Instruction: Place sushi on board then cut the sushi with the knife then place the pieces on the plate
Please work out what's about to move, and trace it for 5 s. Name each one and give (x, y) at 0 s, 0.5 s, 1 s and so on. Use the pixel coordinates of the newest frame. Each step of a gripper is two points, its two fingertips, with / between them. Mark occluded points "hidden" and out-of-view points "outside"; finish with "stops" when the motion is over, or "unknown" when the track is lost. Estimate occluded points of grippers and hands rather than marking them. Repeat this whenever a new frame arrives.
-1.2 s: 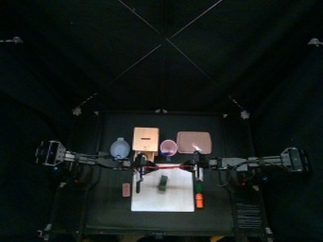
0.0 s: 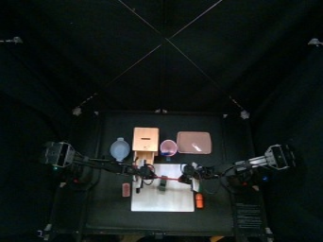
red knife: (169, 178) (169, 180) (170, 180) (171, 180) (170, 181) (169, 182) (168, 183) (169, 184) (170, 185) (171, 187) (170, 188)
left gripper: (156, 176)/(156, 178) (158, 176)/(157, 180) (161, 175)/(160, 182) (163, 175)/(161, 183) (164, 176)/(162, 184) (164, 177)/(163, 185) (165, 178)/(163, 186) (164, 180)/(163, 188) (164, 182)/(162, 190) stops
right gripper: (178, 179)/(178, 181) (178, 180)/(178, 182) (179, 181)/(179, 183) (179, 181)/(179, 183) (179, 181)/(179, 183) (177, 182)/(177, 184) (177, 184)/(177, 186) (177, 184)/(177, 186) (179, 185)/(179, 187) (179, 188)/(179, 190) (178, 189)/(178, 191)

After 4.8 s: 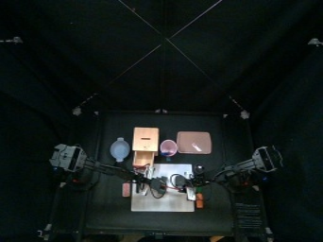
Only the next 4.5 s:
red knife: (170, 188) (169, 188) (168, 189) (166, 190) (169, 192) (169, 193) (168, 195) (168, 194) (169, 191) (171, 189)
right gripper: (178, 188)/(178, 190) (177, 189)/(177, 191) (176, 190)/(176, 192) (174, 191)/(174, 193) (177, 192)/(177, 194) (177, 194)/(177, 196) (176, 195)/(176, 197) (177, 194)/(177, 196) (178, 192)/(178, 194) (180, 189)/(180, 191)

